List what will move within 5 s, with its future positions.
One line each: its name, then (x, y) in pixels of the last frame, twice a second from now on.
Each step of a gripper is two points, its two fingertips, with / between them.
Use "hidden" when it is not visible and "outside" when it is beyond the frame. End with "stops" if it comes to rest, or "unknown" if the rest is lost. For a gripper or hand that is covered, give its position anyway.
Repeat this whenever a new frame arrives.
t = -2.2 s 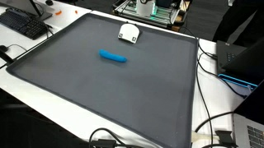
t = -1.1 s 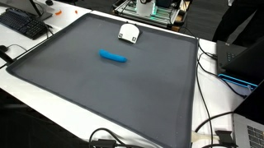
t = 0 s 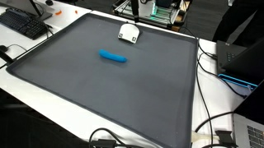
white dough cutter: (129, 33) (129, 33) (129, 33) (129, 33) (128, 33) (127, 33) (127, 32) (126, 28) (130, 22) (130, 28) (126, 35)
gripper: (136, 17)/(137, 23) (134, 22)/(129, 29) (132, 23)/(127, 30) (130, 26)/(125, 33) (129, 30)/(125, 36) (128, 34)/(127, 36) (127, 35)/(127, 35) (125, 30)/(125, 30) (130, 26)/(130, 26) (130, 31)/(131, 32) (127, 37)/(127, 37)

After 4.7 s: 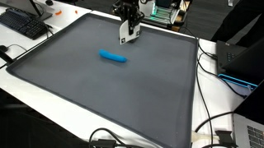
white dough cutter: (130, 32) (124, 37) (123, 42) (122, 48) (121, 53) (118, 57) (119, 58) (121, 59) (125, 59) (124, 58) (120, 55)
gripper: (130, 34)/(130, 34) (125, 37)/(125, 38) (124, 38)/(125, 38) (125, 45)/(125, 45) (122, 52)/(122, 53) (120, 55)/(121, 55) (121, 56)/(121, 57) (123, 57)/(123, 57) (128, 58)/(129, 58) (126, 56)/(127, 56) (120, 52)/(120, 52)

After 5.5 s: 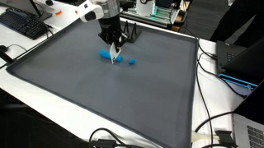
white dough cutter: (115, 53) (114, 53) (114, 55) (114, 56) (116, 57) (116, 56) (112, 53) (109, 51) (109, 52) (110, 53) (111, 54)
gripper: (116, 51)/(117, 51) (115, 52)/(116, 52) (116, 53)/(116, 53) (117, 55)/(117, 55) (120, 56)/(120, 56) (119, 56)/(120, 56) (115, 53)/(115, 53) (109, 50)/(110, 50) (110, 51)/(111, 51) (111, 52)/(112, 52) (112, 53)/(113, 53)

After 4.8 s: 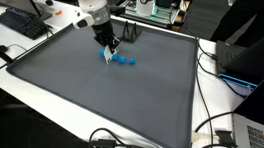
white dough cutter: (110, 54) (111, 54) (112, 54) (113, 52) (114, 51) (114, 49) (111, 47) (108, 48) (106, 50) (105, 53) (105, 54)
gripper: (112, 53)/(112, 53) (113, 53)/(114, 53) (114, 53)/(114, 53) (114, 53)/(114, 54) (115, 50)/(116, 50) (115, 49)/(116, 49) (112, 46)/(113, 46) (109, 46)/(109, 46) (107, 48)/(107, 49) (106, 51)/(107, 51) (106, 53)/(107, 53)

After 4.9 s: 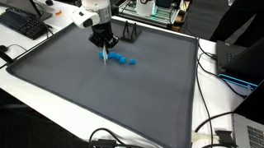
white dough cutter: (105, 54) (104, 53) (104, 50) (104, 46) (115, 38) (122, 31) (125, 31) stops
gripper: (106, 53)/(107, 53) (106, 52)/(107, 52) (106, 50)/(106, 50) (105, 47)/(105, 47) (116, 40)/(117, 40) (123, 34)/(123, 34) (125, 35)/(125, 35) stops

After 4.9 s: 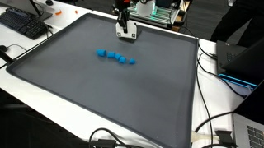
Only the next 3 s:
gripper: (126, 33)/(126, 33) (126, 34)/(126, 34) (126, 34)/(126, 35) (126, 34)/(126, 35) (125, 31)/(123, 35) (122, 16)/(122, 24) (119, 5)/(127, 13)

